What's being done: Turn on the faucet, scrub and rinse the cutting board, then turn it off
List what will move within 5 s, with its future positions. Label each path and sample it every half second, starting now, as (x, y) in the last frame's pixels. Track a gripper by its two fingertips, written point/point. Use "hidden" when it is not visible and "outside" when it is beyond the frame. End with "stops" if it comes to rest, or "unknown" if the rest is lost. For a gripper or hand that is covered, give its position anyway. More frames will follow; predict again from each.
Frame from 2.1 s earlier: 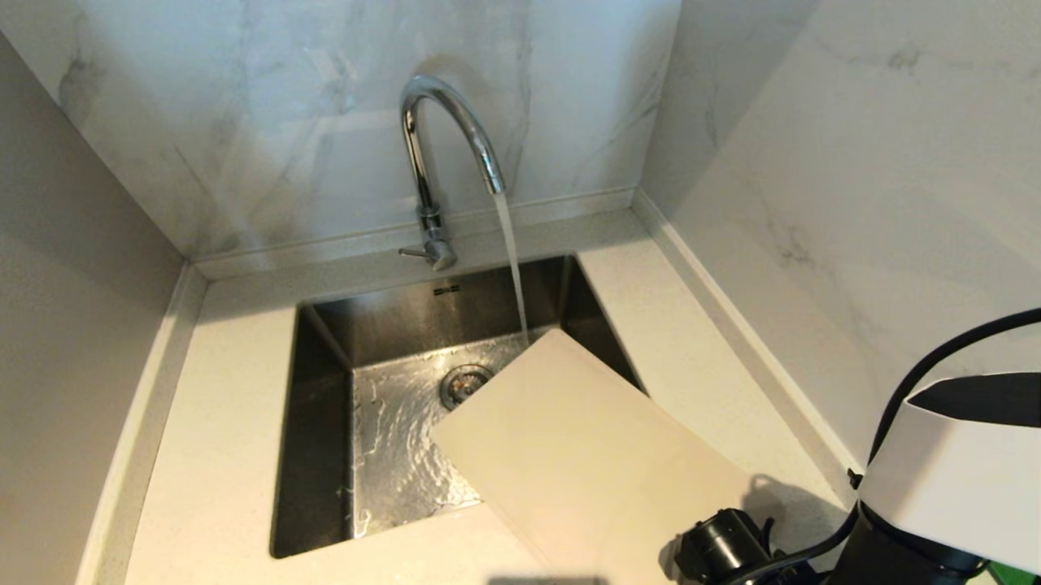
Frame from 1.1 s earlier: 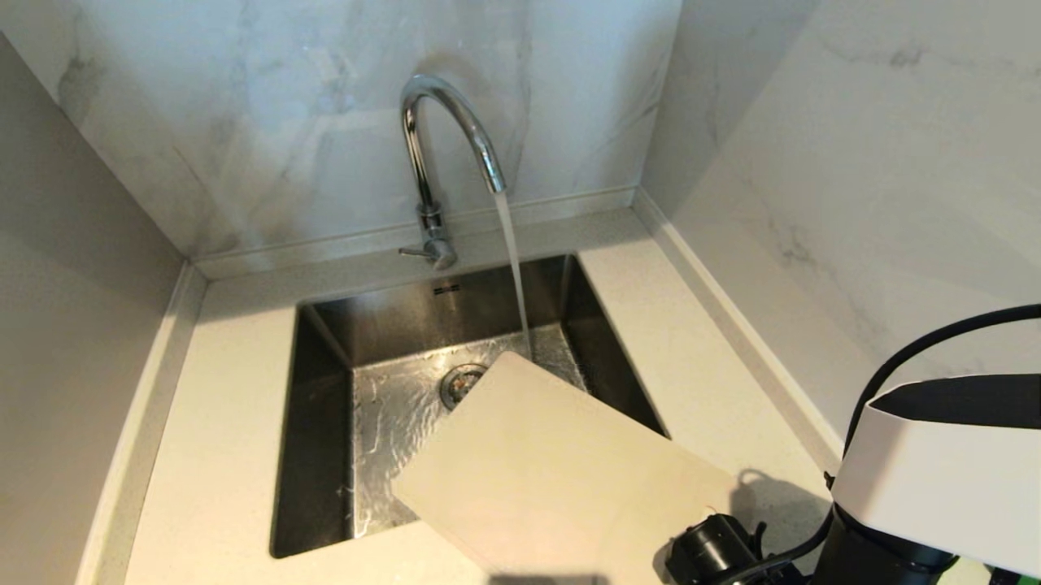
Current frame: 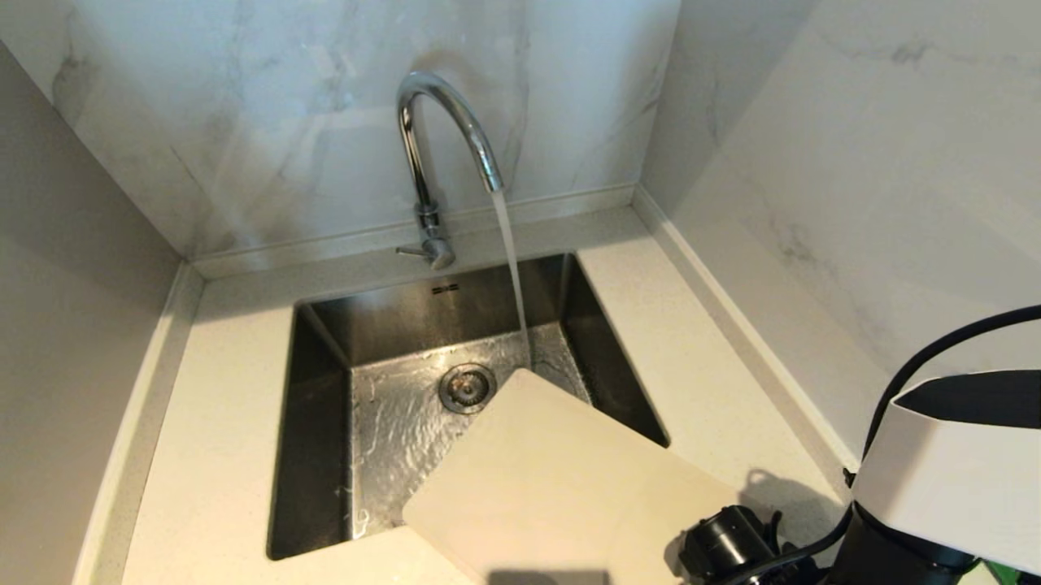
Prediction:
beige cutting board: (576, 512) (585, 511) (594, 511) (604, 512) (615, 505) (616, 505) (625, 504) (636, 496) (651, 477) (669, 452) (680, 429)
robot's right gripper: outside outside (731, 582)/outside (738, 564)/(751, 576) (747, 555)/(759, 567) (738, 561)/(749, 573) (741, 551)/(750, 564) (747, 515)/(754, 524) (759, 486)/(764, 495) (769, 451)/(774, 459) (782, 422)/(787, 429)

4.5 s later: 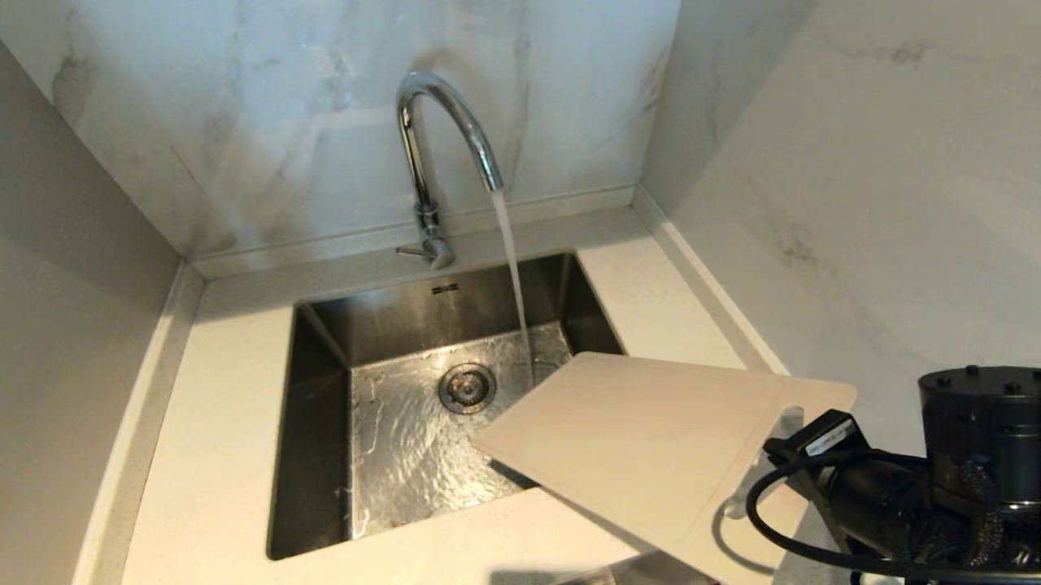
beige cutting board: (670, 450) (681, 427) (686, 416) (692, 399) (694, 368) (680, 349) (669, 338) (683, 358) (682, 353) (693, 345) (687, 323)
robot's right gripper: (770, 449)/(775, 457) (783, 419)/(788, 427) (786, 406)/(792, 414) (795, 368)/(802, 375) (793, 330)/(801, 336) (773, 290)/(780, 297) (757, 297)/(765, 302) (761, 298)/(770, 302) (753, 284)/(761, 287) (758, 263)/(765, 266) (752, 245)/(759, 248)

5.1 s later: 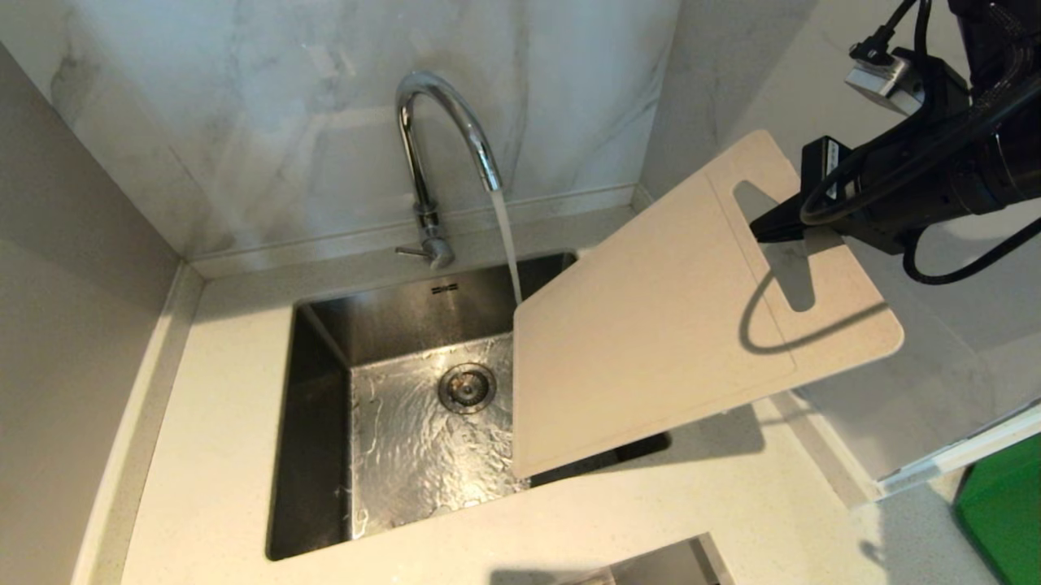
beige cutting board: (685, 315) (680, 309) (680, 313) (675, 314) (660, 304) (649, 297) (643, 288) (629, 277) (616, 265) (598, 257) (585, 258)
robot's right gripper: (753, 237)/(760, 240) (747, 228)/(753, 230) (745, 234)/(752, 237) (741, 232)/(747, 234) (723, 226)/(729, 228) (712, 220)/(718, 221) (703, 215)/(709, 217) (690, 208)/(696, 209) (677, 199)/(683, 201) (667, 192)/(673, 193) (660, 193)/(666, 194)

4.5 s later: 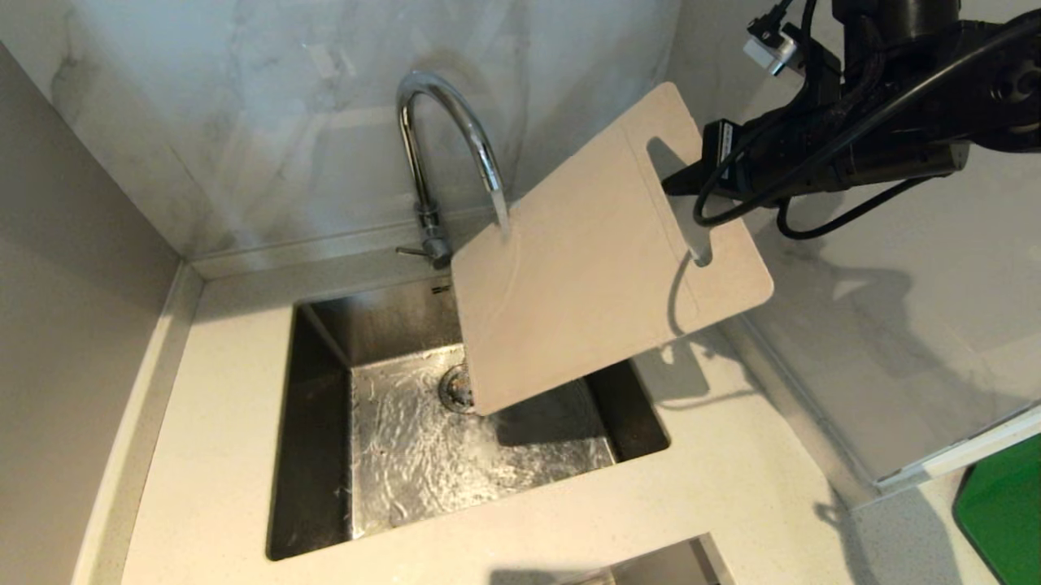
beige cutting board: (599, 257) (585, 258) (570, 260) (552, 266) (539, 279) (525, 293) (515, 303) (508, 307) (501, 312) (513, 310) (550, 306)
robot's right gripper: (667, 192)/(673, 194) (661, 194)/(667, 195) (638, 196)/(643, 197) (618, 201)/(624, 203) (595, 213)/(601, 215) (582, 223)/(588, 225) (577, 234)/(583, 236) (571, 242)/(577, 243) (558, 246)/(564, 247) (566, 243)/(571, 244) (614, 238)/(620, 240)

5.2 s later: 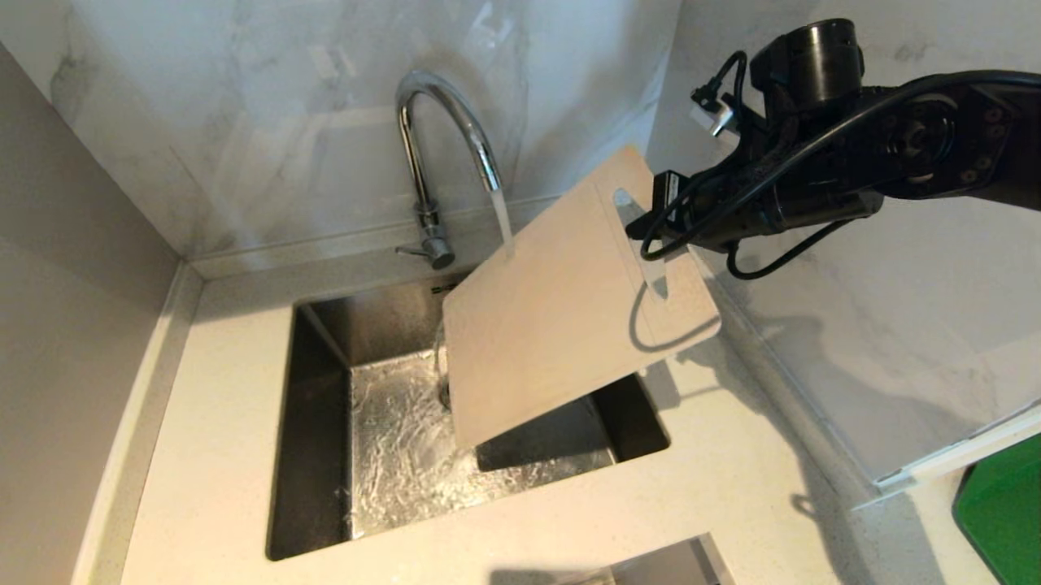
beige cutting board: (569, 304) (571, 320) (573, 336) (560, 349) (519, 356) (476, 349) (456, 342) (447, 338) (448, 337) (449, 336) (442, 330)
yellow and green sponge: hidden hidden hidden hidden (0, 296) (43, 283) (88, 279) (123, 282) (95, 318) (67, 353) (51, 360)
robot's left gripper: outside outside outside outside outside (53, 257)/(55, 255) (84, 264)/(86, 263) (138, 265)/(140, 264) (161, 277)/(163, 276) (79, 336)/(83, 335) (29, 352)/(33, 351)
robot's right gripper: (629, 234)/(635, 236) (659, 244)/(665, 246) (669, 249)/(676, 251) (626, 259)/(633, 261) (584, 260)/(591, 262) (544, 243)/(551, 245) (512, 243)/(520, 245) (512, 240)/(520, 241) (513, 238)/(521, 239) (512, 239)/(520, 240) (503, 231)/(511, 233)

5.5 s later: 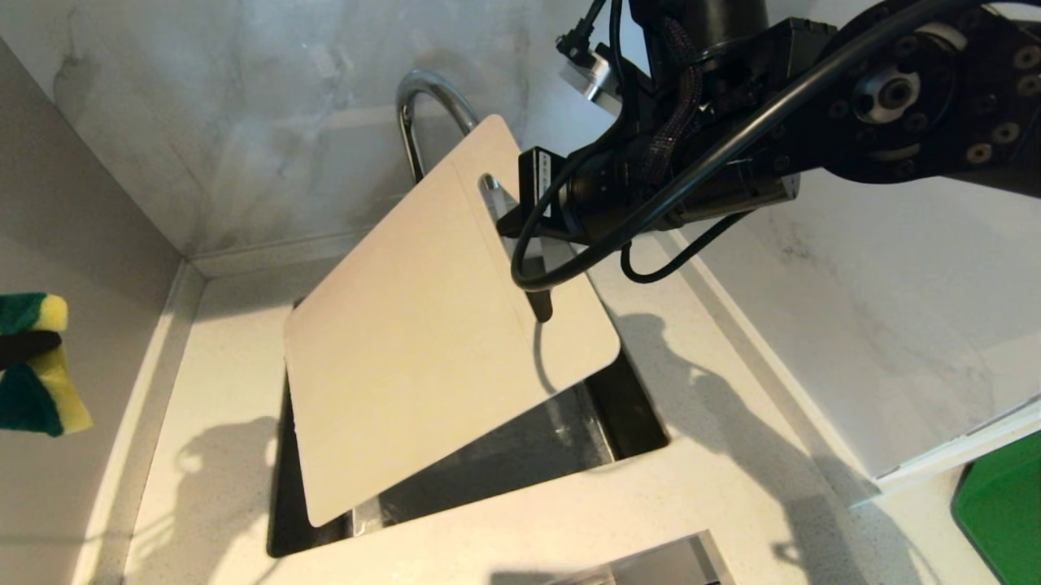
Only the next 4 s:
yellow and green sponge: (36, 364) hidden hidden hidden hidden (0, 501) (0, 494) (3, 433) (17, 420)
robot's left gripper: (46, 348)/(49, 348) (62, 344)/(65, 344) outside outside outside outside outside outside (26, 399)/(28, 399)

